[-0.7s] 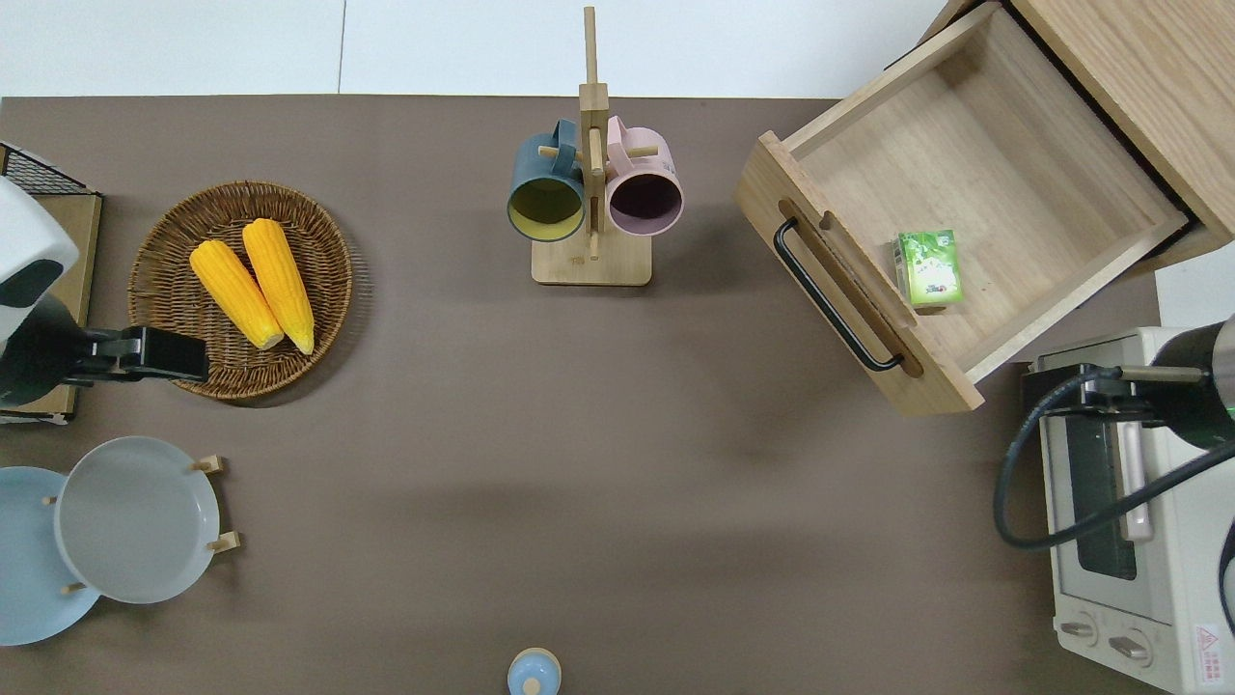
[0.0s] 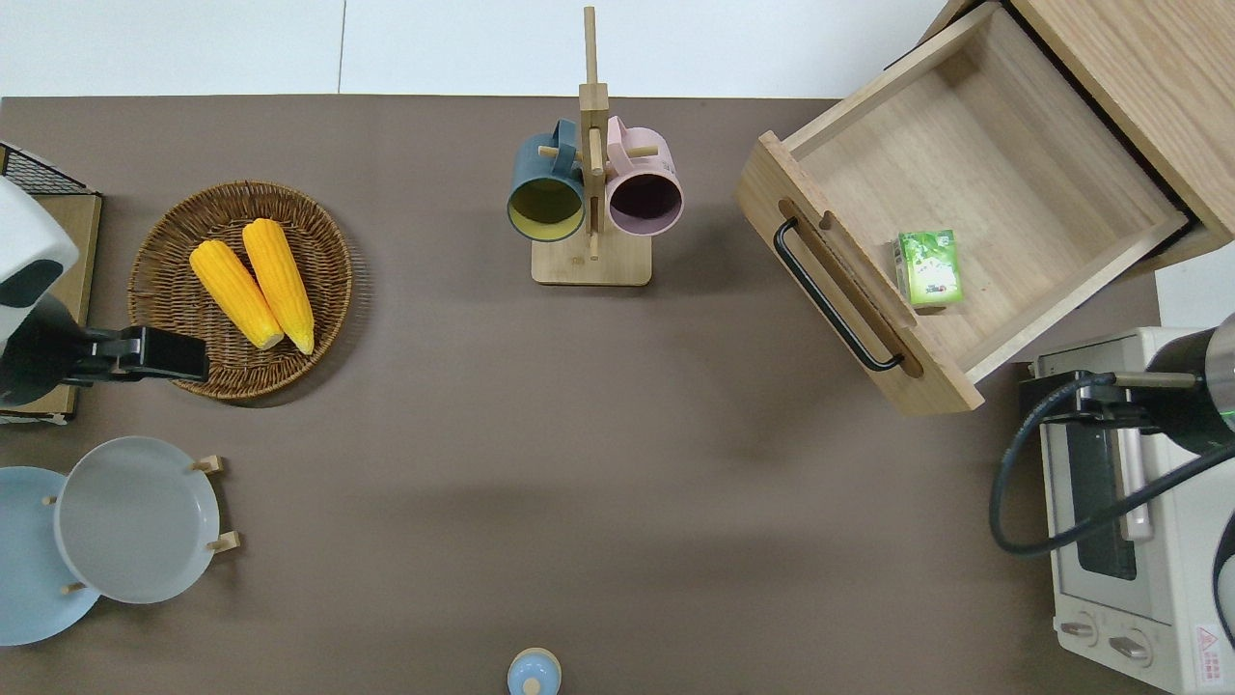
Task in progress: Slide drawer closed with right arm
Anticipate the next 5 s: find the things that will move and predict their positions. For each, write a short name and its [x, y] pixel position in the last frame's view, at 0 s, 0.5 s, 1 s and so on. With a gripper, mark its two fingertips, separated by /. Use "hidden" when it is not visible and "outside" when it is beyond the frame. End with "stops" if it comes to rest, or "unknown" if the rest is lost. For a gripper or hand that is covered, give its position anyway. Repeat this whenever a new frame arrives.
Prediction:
robot's right gripper: [1145, 422]/[1033, 414] [1145, 423]/[1034, 415] [1119, 427]/[1054, 422] [1084, 425]/[1082, 425] [1013, 434]/[1012, 433] [922, 424]/[921, 424] [832, 425]/[831, 424] [794, 410]/[793, 410] [775, 386]/[774, 386] [782, 361]/[782, 361] [797, 341]/[797, 340]

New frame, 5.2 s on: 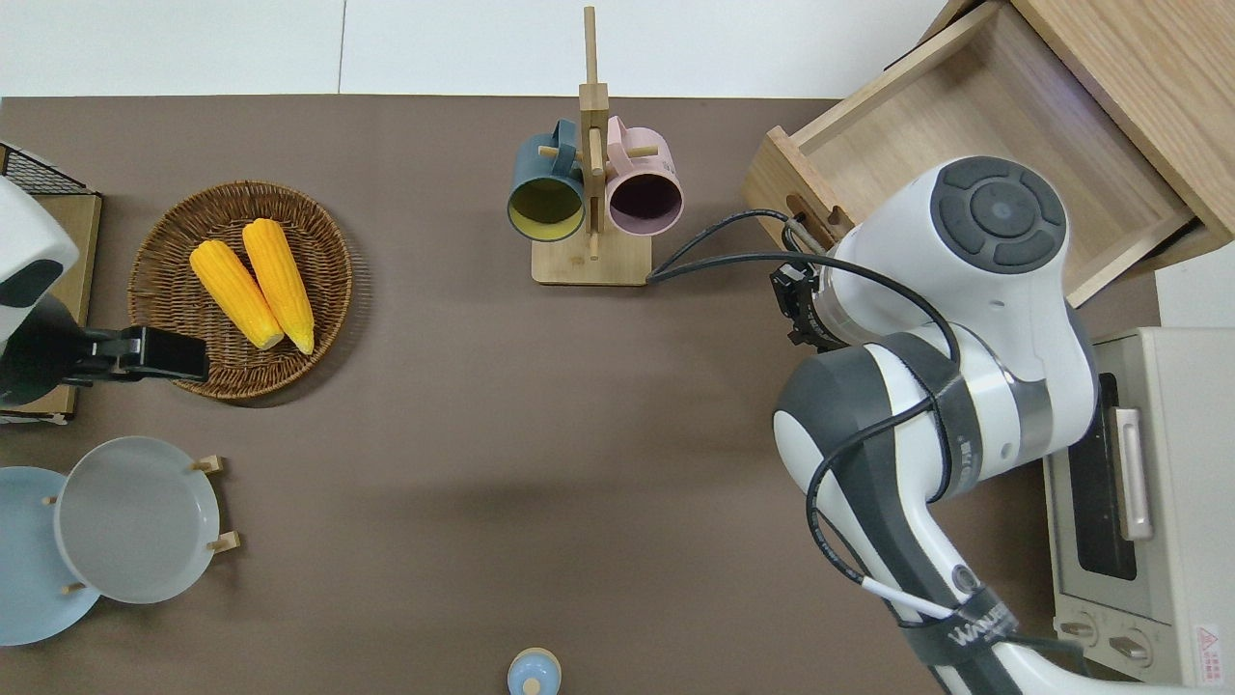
wooden drawer with black handle: [978, 201] [1015, 177] [1068, 141] [1123, 103] [1169, 71] [1183, 62] stops
robot's right gripper: [803, 335]/[802, 335] [827, 301]/[826, 300] [889, 258]/[889, 258] [958, 235]/[958, 235] [1011, 220]/[1010, 219] [1024, 211]/[1024, 211] [985, 218]/[983, 217] [1010, 271]/[955, 251] [1091, 314]/[993, 297] [1106, 379]/[1004, 368] [1075, 394]/[972, 389]

